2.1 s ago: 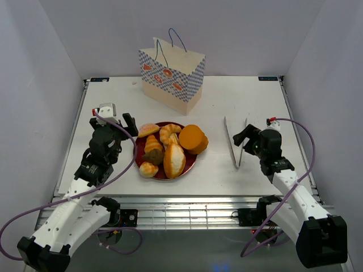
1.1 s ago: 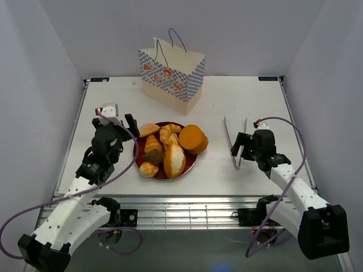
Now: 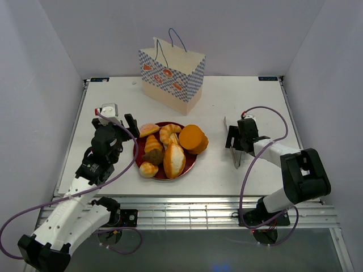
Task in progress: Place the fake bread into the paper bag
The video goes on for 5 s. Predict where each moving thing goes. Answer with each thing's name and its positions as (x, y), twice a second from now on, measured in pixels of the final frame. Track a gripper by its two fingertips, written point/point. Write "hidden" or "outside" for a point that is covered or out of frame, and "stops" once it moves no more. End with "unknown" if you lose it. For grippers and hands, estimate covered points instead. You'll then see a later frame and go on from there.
metal tongs: (235, 143) (236, 143) (237, 144) (238, 143) (235, 138) (201, 144) (173, 161) (163, 166) (166, 164) (168, 162) (174, 151)
dark brown croissant: (153, 156) (153, 156) (153, 156) (153, 156) (153, 156) (153, 156) (153, 156) (153, 156) hidden hidden (158, 146)
robot's left gripper: (114, 122)/(134, 120) (114, 122)/(135, 120) (114, 122)/(134, 120) (109, 123)/(129, 119) (109, 123)/(129, 119) (95, 124)/(115, 117) stops
robot's right gripper: (228, 144)/(243, 146) (229, 144)/(242, 146) (232, 148)/(243, 149) (232, 146)/(244, 146) (231, 138)/(243, 137) (195, 151)/(206, 142) (173, 168)/(180, 154) (163, 170)/(169, 156) (163, 166)/(167, 157) (166, 164)/(168, 161) (168, 156)/(170, 152)

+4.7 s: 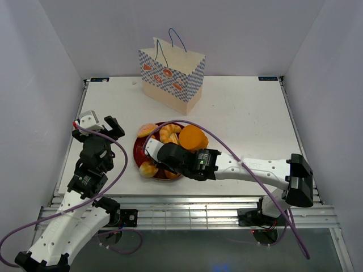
metal tongs: (168, 160) (179, 144) (204, 116) (206, 84) (206, 57) (200, 61) (199, 64) (199, 76) (194, 139) (190, 166) (177, 176)
dark brown croissant: (155, 155) (160, 138) (183, 102) (186, 69) (188, 42) (185, 60) hidden hidden hidden hidden hidden
robot's right gripper: (166, 161)/(168, 158) (174, 150)/(176, 147) (207, 115)/(210, 114) (221, 88)/(225, 87) (202, 59)/(205, 58) (198, 67)/(201, 66) (194, 67)/(203, 65) (196, 72)/(206, 69) (189, 145)/(196, 139) (188, 172)/(194, 164) (176, 183)/(181, 173)

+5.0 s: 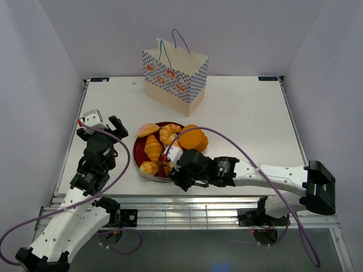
metal tongs: (176, 176) (171, 175) (172, 176) (175, 170) (179, 162) (210, 120) (207, 89) (201, 68) (199, 66) (205, 71) (220, 99)
small round bun: (149, 169) (149, 169) (149, 169) (148, 161) (146, 149) (188, 93) (187, 64) (179, 48) hidden hidden hidden
robot's left gripper: (97, 126)/(118, 119) (98, 126)/(118, 119) (98, 126)/(119, 119) (98, 126)/(119, 119) (98, 126)/(119, 119) (99, 126)/(119, 119) (100, 125)/(121, 119) (101, 125)/(121, 119) (103, 125)/(123, 119) stops
robot's right gripper: (175, 183)/(180, 172) (169, 182)/(174, 171) (170, 180)/(174, 174) (171, 176)/(174, 171) (177, 164)/(180, 160) (207, 121)/(211, 119) (207, 87)/(211, 87) (195, 70)/(200, 70) (193, 70)/(201, 68) (197, 73)/(205, 71) (215, 103)/(223, 99)

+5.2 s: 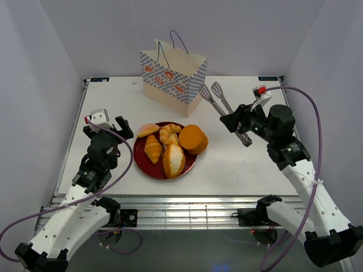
metal tongs: (227, 113) (227, 140) (223, 153) (219, 156) (216, 156) (216, 150) (218, 133) (220, 100) (213, 67) (202, 66) (201, 64)
orange muffin-shaped bread: (193, 139) (193, 139) (193, 139) (193, 139) (193, 138) (192, 137) (192, 121) (197, 82) (191, 50) (183, 56) (181, 54)
robot's right gripper: (221, 117)/(230, 115) (219, 152)/(227, 152) (218, 155)/(225, 155) (212, 158)/(218, 158) (212, 159)/(215, 159) (212, 149)/(214, 149) (214, 134)/(216, 133) (216, 99)/(218, 99) (209, 63)/(212, 63) (198, 68)/(201, 68) (197, 65)/(203, 65)

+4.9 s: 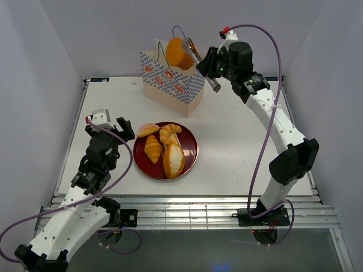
metal tongs: (201, 65) (200, 63) (210, 86) (219, 116) (221, 148) (217, 165) (211, 168) (207, 170) (204, 172) (201, 173) (198, 174)
robot's right gripper: (197, 66)/(202, 66) (196, 65)/(202, 65) (204, 84)/(210, 83) (214, 116)/(219, 114) (220, 156)/(225, 152) (213, 168)/(219, 165) (207, 173)/(213, 170) (203, 173)/(210, 172) (199, 175)/(206, 174) (197, 177)/(204, 176) (195, 176)/(201, 176)

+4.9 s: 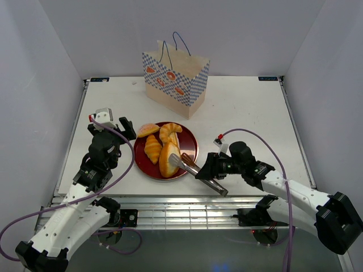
metal tongs: (199, 174) (198, 173) (197, 162) (204, 134) (212, 90) (203, 69) (191, 63) (192, 64) (206, 87) (212, 137) (207, 154)
large oval bread loaf: (170, 160) (167, 159) (164, 150) (173, 113) (190, 59) (181, 46) (168, 50) hidden hidden hidden hidden
robot's right gripper: (195, 176)/(202, 176) (196, 175)/(200, 175) (195, 166)/(199, 165) (197, 144)/(201, 143) (212, 92)/(218, 92) (197, 73)/(203, 72) (189, 66)/(193, 65) (184, 67)/(193, 64) (203, 85)/(212, 81) (207, 143)/(213, 139) (204, 163)/(210, 163)

